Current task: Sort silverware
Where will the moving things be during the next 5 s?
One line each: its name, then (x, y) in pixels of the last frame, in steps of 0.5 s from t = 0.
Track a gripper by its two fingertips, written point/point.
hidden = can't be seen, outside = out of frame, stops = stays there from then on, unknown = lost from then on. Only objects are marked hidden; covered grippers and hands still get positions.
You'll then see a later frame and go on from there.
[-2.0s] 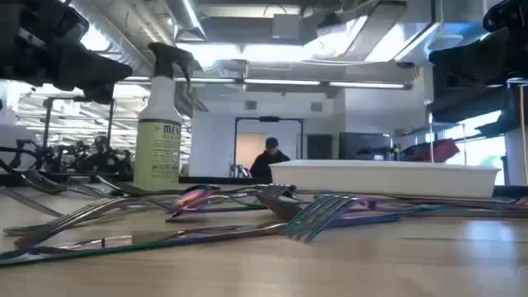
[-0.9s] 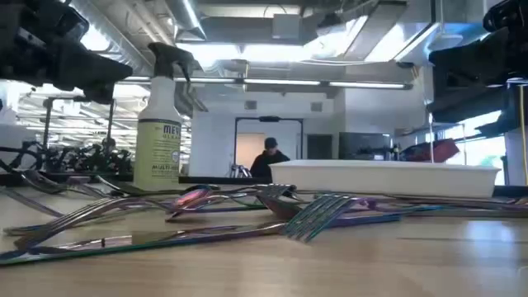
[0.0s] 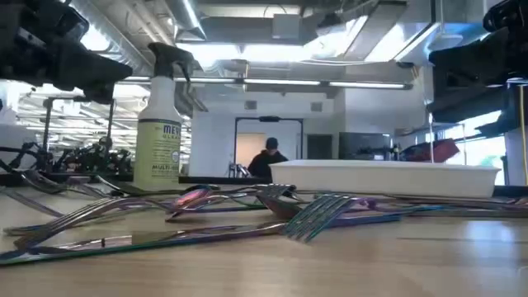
right gripper: (429, 57)/(436, 96) (429, 57)/(436, 96) (429, 57)/(436, 96) (429, 57)/(436, 96) (429, 57)/(436, 96) (429, 57)/(436, 96) (428, 57)/(443, 91) (414, 31)/(445, 69) outside outside (182, 10)/(233, 26)

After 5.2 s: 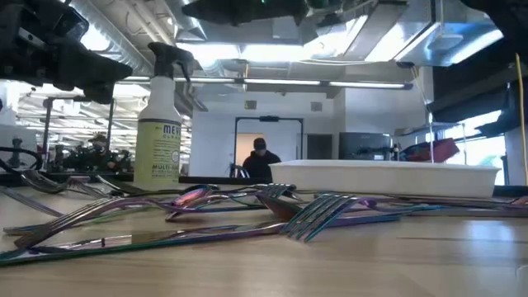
spray bottle with green label: (160, 120) (160, 120) (160, 120) (160, 120) (161, 120) (162, 119) (169, 97) (180, 90) (192, 97) (205, 101) (220, 117)
right gripper: (182, 10)/(233, 26) (175, 38)/(224, 49) (171, 45)/(218, 55) (164, 56)/(199, 64) (165, 53)/(189, 60) (166, 50)/(179, 56) (174, 30)/(183, 36) (182, 26)/(192, 31) (191, 35)/(202, 40) (201, 45)/(213, 48) (217, 67)/(228, 69)

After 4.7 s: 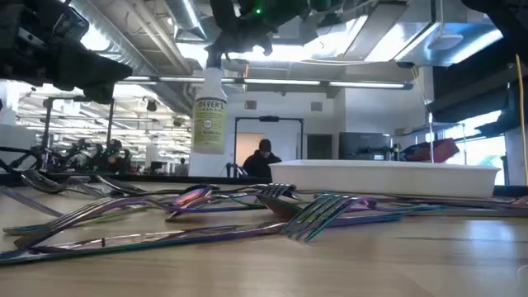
spray bottle with green label: (210, 103) (226, 126) (234, 139) stops
right gripper: (206, 50)/(218, 52) (224, 78)/(234, 81) (228, 93)/(240, 96) (227, 95)/(241, 97) (230, 93)/(246, 97) (242, 69)/(255, 72) (283, 36)/(294, 44) (343, 38)/(360, 47) (391, 63)/(413, 64) (401, 109)/(428, 109) (386, 168)/(421, 172)

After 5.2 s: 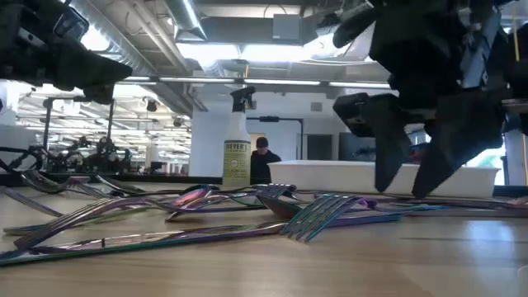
iridescent knife: (198, 237) (197, 236) (197, 234) (202, 232) (217, 227) (226, 224) stops
iridescent purple fork: (117, 214) (118, 213) (120, 212) (126, 211) (140, 207) (148, 205) stops
right gripper: (380, 191)/(418, 197) (386, 200)/(414, 204) (391, 209)/(409, 212) (397, 213)/(412, 215) (404, 211)/(427, 212) (367, 175)/(386, 175) (283, 132)/(289, 132) (249, 158)/(255, 161) (250, 187)/(258, 189) (253, 189)/(260, 191) (259, 193)/(266, 195)

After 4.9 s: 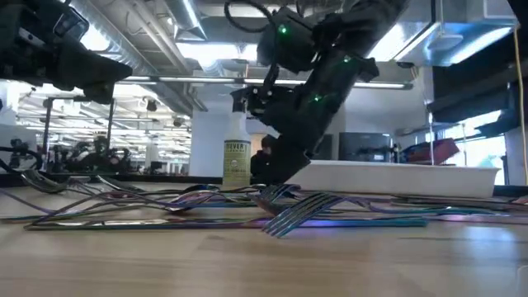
iridescent fork: (295, 196) (308, 197) stops
right gripper: (258, 191)/(265, 194) (260, 172)/(266, 175) (268, 131)/(274, 133) (292, 131)/(297, 133) (301, 154)/(306, 154) (299, 172)/(304, 171) (297, 173)/(302, 171) (298, 170)/(302, 169) (288, 154)/(293, 154) (278, 138)/(283, 140) (270, 121)/(275, 124)

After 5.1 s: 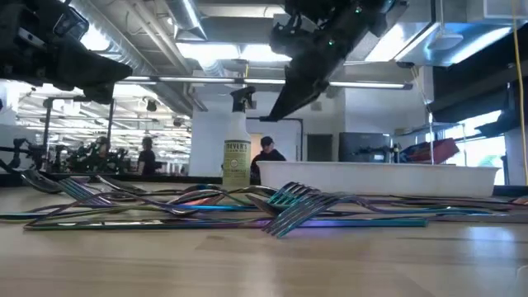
left gripper: (132, 71)/(110, 103) (132, 71)/(110, 103) (132, 71)/(110, 103) (133, 67)/(110, 102) (140, 58)/(111, 100) (153, 97)/(111, 108) (132, 131)/(102, 137) (112, 165)/(93, 166) (106, 175)/(83, 175) (102, 180)/(73, 178) (96, 185)/(67, 184)
right gripper: (269, 118)/(274, 120) (269, 118)/(274, 120) (269, 118)/(274, 120) (266, 115)/(271, 118) (255, 102)/(260, 106) (242, 81)/(249, 87) (278, 92)/(286, 95) (313, 102)/(323, 103) (322, 104)/(333, 104) (323, 104)/(335, 104) (331, 118)/(342, 118)

